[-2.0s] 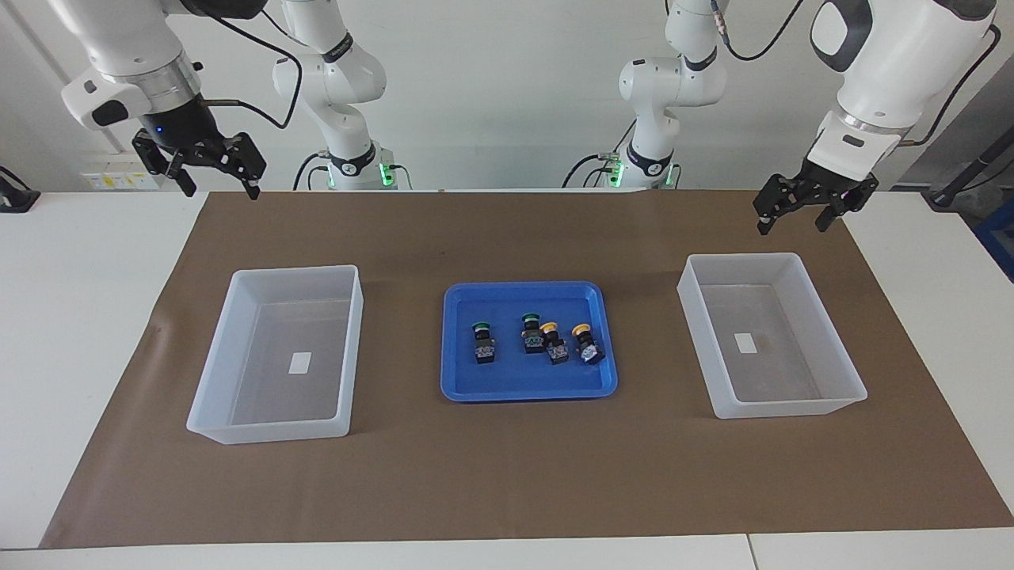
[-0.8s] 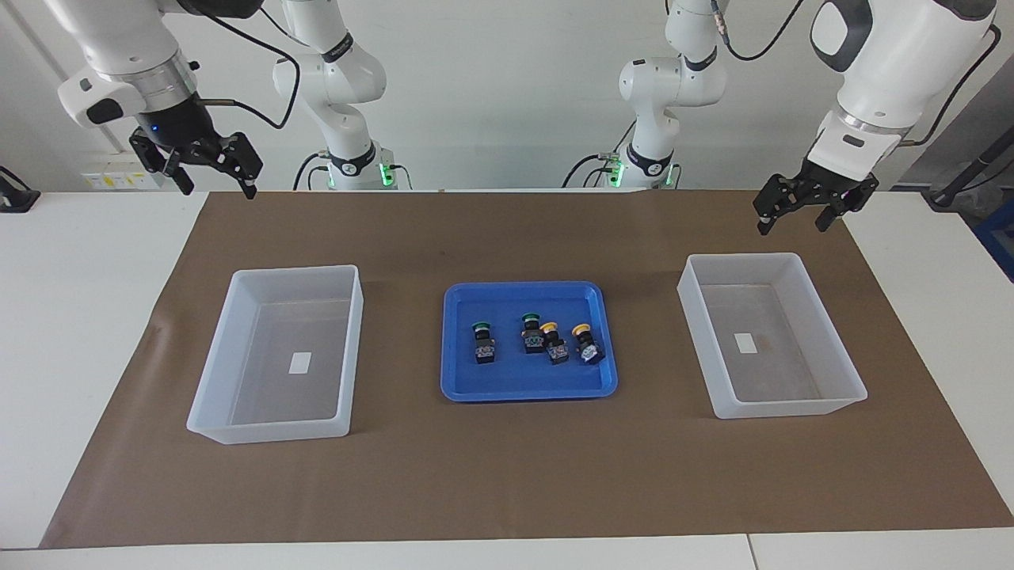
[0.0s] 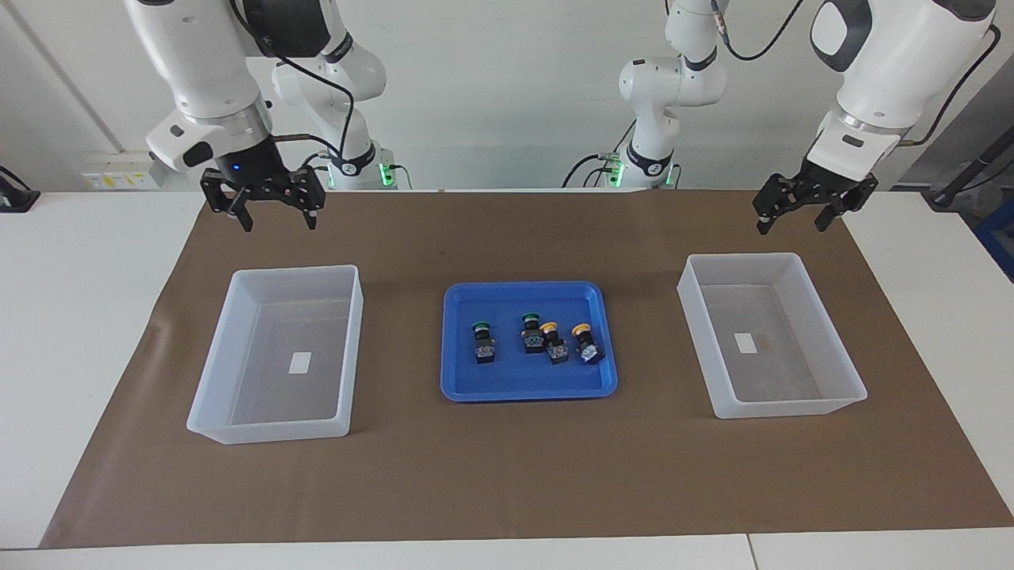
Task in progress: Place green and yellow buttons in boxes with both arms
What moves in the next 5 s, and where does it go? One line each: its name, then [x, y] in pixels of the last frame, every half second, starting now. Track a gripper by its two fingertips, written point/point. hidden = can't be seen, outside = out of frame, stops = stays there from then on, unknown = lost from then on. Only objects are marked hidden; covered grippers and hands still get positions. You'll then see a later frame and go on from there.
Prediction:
green push button: [483, 342] [483, 342] [483, 342] [483, 342] [483, 342] [483, 342] [453, 330] [364, 336] [298, 352] [284, 359] [288, 361]
robot's left gripper: [766, 229]/[819, 226] [751, 227]/[805, 225] [697, 236]/[751, 239] [637, 274]/[687, 276] [606, 307]/[651, 308] [571, 342]/[612, 342] [572, 348]/[613, 347] [570, 348]/[607, 347] [565, 348]/[599, 347] stops
robot's right gripper: [252, 228]/[311, 226] [383, 293]/[435, 290] [446, 332]/[493, 325] [463, 343]/[506, 335] [464, 347]/[504, 339] [475, 350]/[494, 346] [448, 337]/[469, 335] [357, 335]/[380, 335] [281, 353]/[305, 352] [275, 361]/[296, 361] [260, 358]/[306, 358]

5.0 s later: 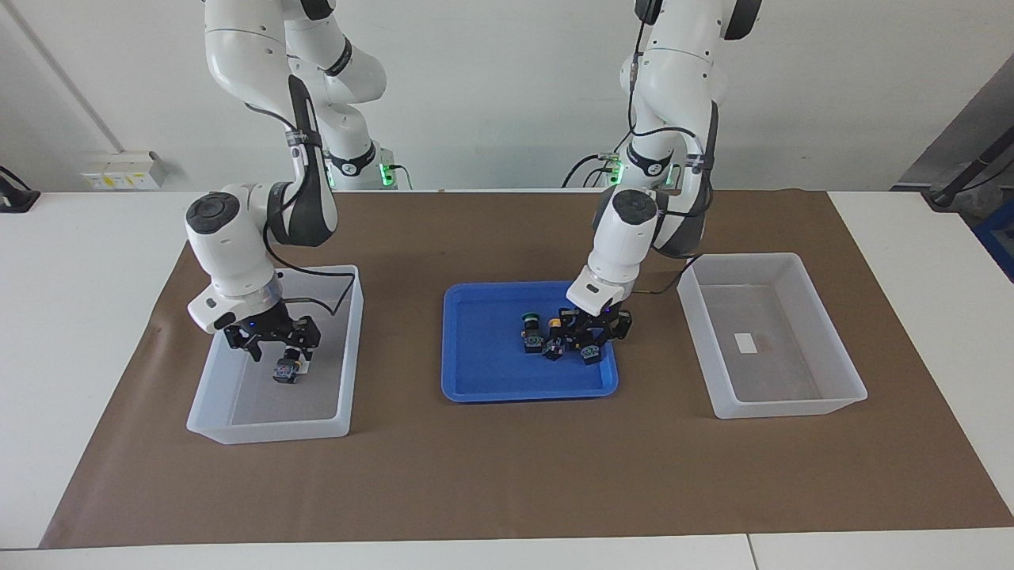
green push button: [532, 332] [532, 332] [532, 332] [532, 332] [532, 332] [532, 332] [532, 332] [532, 332] [532, 332] [499, 332] [423, 338]
yellow push button: [589, 344] [589, 344] [593, 340] [639, 344] [769, 351] [783, 340] [744, 339] stops
robot's left gripper: [573, 349]/[597, 349] [575, 349]/[596, 349] [579, 346]/[601, 346] [636, 348]/[660, 345] [757, 352]/[780, 349] [750, 342]/[771, 341] [730, 344]/[751, 344] [731, 341]/[775, 341] [738, 326]/[786, 328] [696, 327]/[741, 329] [612, 332]/[652, 332]
robot's right gripper: [259, 358]/[306, 357] [240, 337]/[292, 336] [249, 307]/[305, 304] [337, 303]/[391, 296] [448, 331]/[494, 322] [490, 330]/[534, 320] [502, 332]/[543, 321] [504, 332]/[541, 323] [511, 332]/[545, 323] [504, 337]/[519, 334] [418, 327]/[435, 327]

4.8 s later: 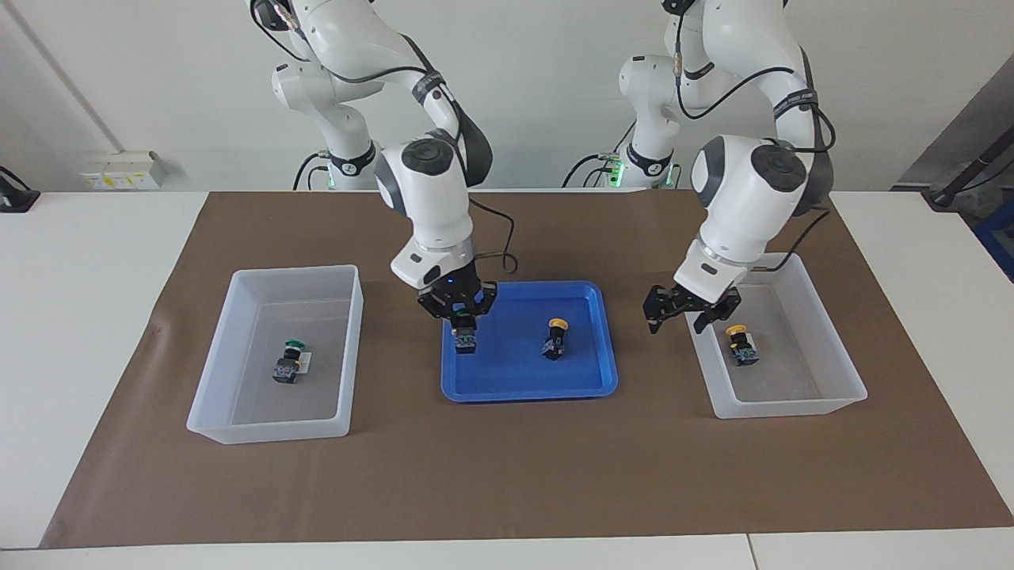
green push button: [464, 332] [381, 344] [317, 349] [303, 346] [313, 347] stops
yellow push button: [555, 339] [555, 339] [555, 339] [555, 339] [555, 340] [557, 343] [640, 350] [747, 349] [787, 345] stops
robot's left gripper: [659, 330]/[701, 330] [579, 329]/[618, 331] [544, 336]/[580, 340] [536, 336]/[571, 341] [540, 337]/[558, 339] [550, 343]/[565, 344] [618, 347]/[634, 347] [745, 343]/[761, 342] [779, 338]/[795, 339] [770, 340]/[791, 341] [794, 326]/[838, 329]
robot's right gripper: [465, 331]/[481, 330] [360, 339]/[378, 339] [279, 344]/[297, 343] [302, 339]/[319, 339] [290, 338]/[330, 337] [249, 317]/[303, 318] [192, 247]/[252, 253] [154, 200]/[213, 209] [163, 199]/[221, 208] [170, 198]/[228, 205] [179, 197]/[236, 203]

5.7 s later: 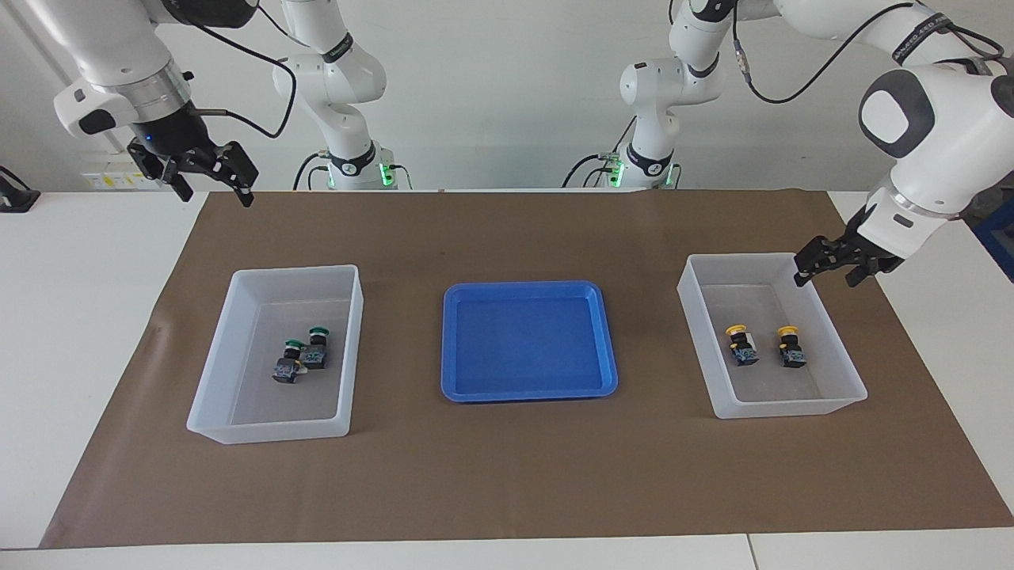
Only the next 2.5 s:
robot's left gripper: [775, 261]/[825, 261] [746, 233]/[798, 234] [755, 233]/[808, 233] [766, 234]/[821, 231] [766, 222]/[821, 219] [765, 221]/[820, 218]

